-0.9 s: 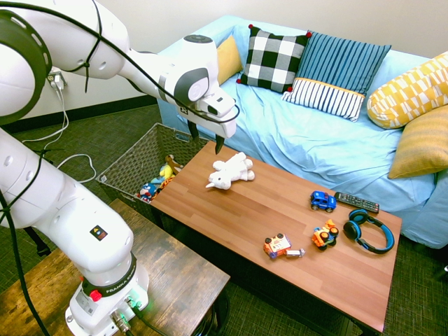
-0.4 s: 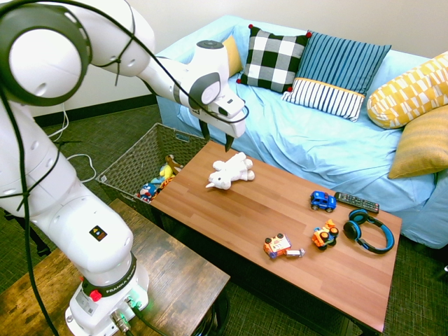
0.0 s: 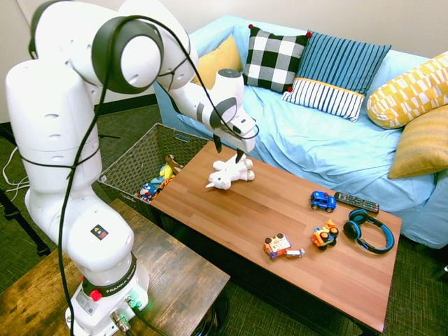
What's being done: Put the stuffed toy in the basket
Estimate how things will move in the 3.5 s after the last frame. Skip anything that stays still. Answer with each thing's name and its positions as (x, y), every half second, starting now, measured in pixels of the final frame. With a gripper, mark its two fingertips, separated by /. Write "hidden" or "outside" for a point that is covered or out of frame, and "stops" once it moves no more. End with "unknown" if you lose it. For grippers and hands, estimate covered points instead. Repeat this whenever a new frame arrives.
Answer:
white stuffed unicorn: (232, 171) (232, 171) (232, 170) (233, 171) (232, 164) (210, 145) (171, 144) (161, 150)
gripper: (237, 161)/(221, 151) (241, 170)/(227, 160) (242, 177)/(229, 166) (242, 178)/(229, 167) (241, 170)/(233, 164) (215, 140)/(211, 138) (175, 143)/(172, 142) (168, 147)/(164, 146)

